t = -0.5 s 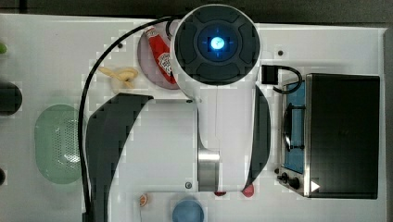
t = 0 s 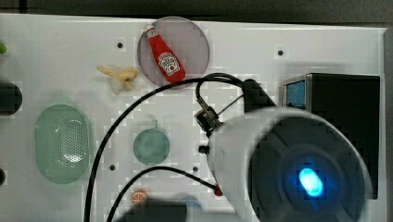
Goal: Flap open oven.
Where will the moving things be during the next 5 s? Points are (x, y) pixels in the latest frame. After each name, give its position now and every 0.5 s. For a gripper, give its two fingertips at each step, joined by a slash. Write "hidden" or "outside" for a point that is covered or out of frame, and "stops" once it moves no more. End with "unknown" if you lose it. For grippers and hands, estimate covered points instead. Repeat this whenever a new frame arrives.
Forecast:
blue oven door with black handle: (295, 126) (295, 126) (295, 126) (295, 126) (295, 126) (295, 126) (295, 126) (294, 126) (270, 126) (263, 125) (260, 125)
gripper: (238, 165)/(209, 127) (234, 150)/(220, 132) (245, 159)/(237, 147) (285, 150)/(275, 141) (304, 147)/(293, 143) (308, 134)/(298, 132) (303, 137)/(294, 135) (299, 133)/(290, 132) (278, 128)/(268, 128) (247, 125)/(239, 126) (240, 126)/(233, 127)

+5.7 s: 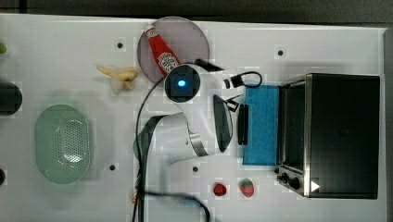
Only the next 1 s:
gripper: (226, 104)/(218, 100) (226, 104)/(218, 96) (230, 133)/(221, 124)

